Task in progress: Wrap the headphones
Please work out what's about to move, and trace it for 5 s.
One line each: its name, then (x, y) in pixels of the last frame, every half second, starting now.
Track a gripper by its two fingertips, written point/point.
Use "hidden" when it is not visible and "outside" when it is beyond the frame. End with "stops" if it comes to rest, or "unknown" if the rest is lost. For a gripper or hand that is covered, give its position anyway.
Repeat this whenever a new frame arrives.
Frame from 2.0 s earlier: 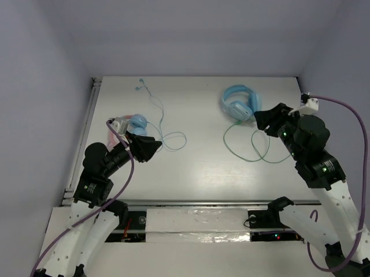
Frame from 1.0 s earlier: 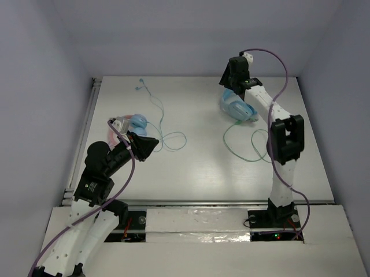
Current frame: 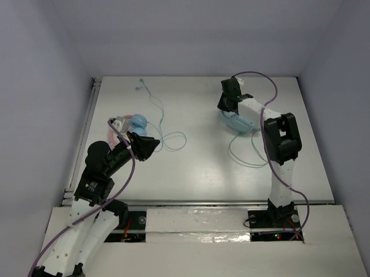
light blue headphones with green cable: (240, 117) (226, 129) (226, 128) (226, 128) (226, 127) (227, 129) (211, 94) (203, 82) (182, 62) (171, 55) (174, 65)
robot's left gripper: (155, 138)/(159, 140) (157, 137)/(159, 138) (186, 130)/(190, 130) (202, 116)/(213, 120) (203, 119)/(213, 123) (210, 120)/(212, 121) (192, 93)/(194, 94) (182, 77)/(184, 77) (162, 63)/(164, 63) (150, 53)/(152, 53) (153, 70)/(154, 69)
robot's right gripper: (221, 107)/(221, 107) (202, 119)/(212, 120) (229, 110)/(230, 110) (242, 127)/(246, 127) (239, 134)/(243, 134) (236, 134)/(240, 134) (230, 127)/(236, 127) (211, 126)/(223, 121) (208, 130)/(217, 126) (208, 130)/(216, 128) (205, 133)/(205, 133)

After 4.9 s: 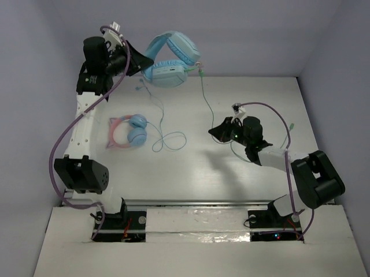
light blue headphones with green cable: (172, 59) (180, 85) (192, 97) (195, 129) (200, 148) (202, 154) (203, 150) (202, 137) (203, 131) (202, 117) (204, 105)
robot's left gripper: (151, 62)/(153, 61) (163, 98)/(165, 96) (169, 105)/(171, 104) (176, 128)/(179, 127) (179, 139)/(181, 139) (183, 141)/(185, 142) (183, 136)/(185, 137) (180, 126)/(182, 126) (177, 117)/(179, 117) (174, 102)/(177, 103) (176, 95)/(178, 95)
robot's right gripper: (208, 131)/(208, 131) (191, 154)/(191, 154) (194, 149)/(194, 149) (199, 149)/(199, 149) (211, 138)/(211, 138) (221, 128)/(221, 128) (222, 130)/(222, 130) (209, 133)/(218, 132) (206, 133)/(215, 132) (209, 144)/(214, 145) (212, 152)/(213, 153)

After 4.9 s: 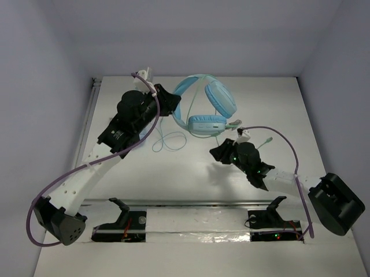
light blue headphones with green cable: (205, 106) (200, 98) (197, 103) (196, 133) (198, 160) (202, 166) (202, 169) (197, 167) (197, 150) (199, 138) (199, 122)
robot's left gripper: (177, 96)/(179, 96) (173, 89)/(175, 88) (167, 102)/(169, 101) (172, 137)/(175, 137) (173, 153)/(175, 154) (176, 151)/(179, 152) (181, 153)/(183, 154) (178, 148)/(180, 150) (175, 130)/(178, 131) (177, 117)/(180, 118) (171, 109)/(173, 109)
robot's right gripper: (210, 150)/(214, 151) (201, 167)/(201, 167) (183, 177)/(183, 177) (186, 174)/(186, 174) (203, 165)/(203, 165) (215, 152)/(215, 152) (220, 140)/(222, 139) (220, 140)/(221, 140) (208, 144)/(210, 143) (204, 141)/(206, 141) (202, 145)/(202, 145)

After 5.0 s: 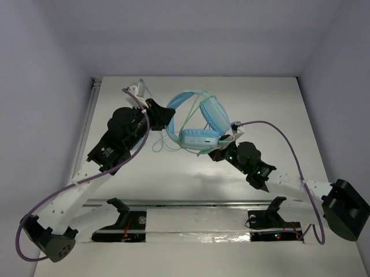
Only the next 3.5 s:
light blue headphones with green cable: (199, 122) (198, 113) (202, 121) (200, 123) (197, 126) (201, 149) (210, 150) (224, 141)
robot's left gripper: (171, 109)/(173, 109) (169, 109)/(172, 108) (175, 118)/(178, 117) (176, 129)/(179, 128) (172, 133)/(174, 132) (177, 150)/(180, 150) (186, 149)/(189, 148) (199, 136)/(206, 135)
robot's right gripper: (202, 145)/(202, 145) (197, 156)/(197, 156) (191, 156)/(191, 156) (187, 147)/(187, 147) (184, 145)/(185, 145) (186, 144)/(188, 146) (206, 142)/(206, 142) (242, 132)/(250, 139)

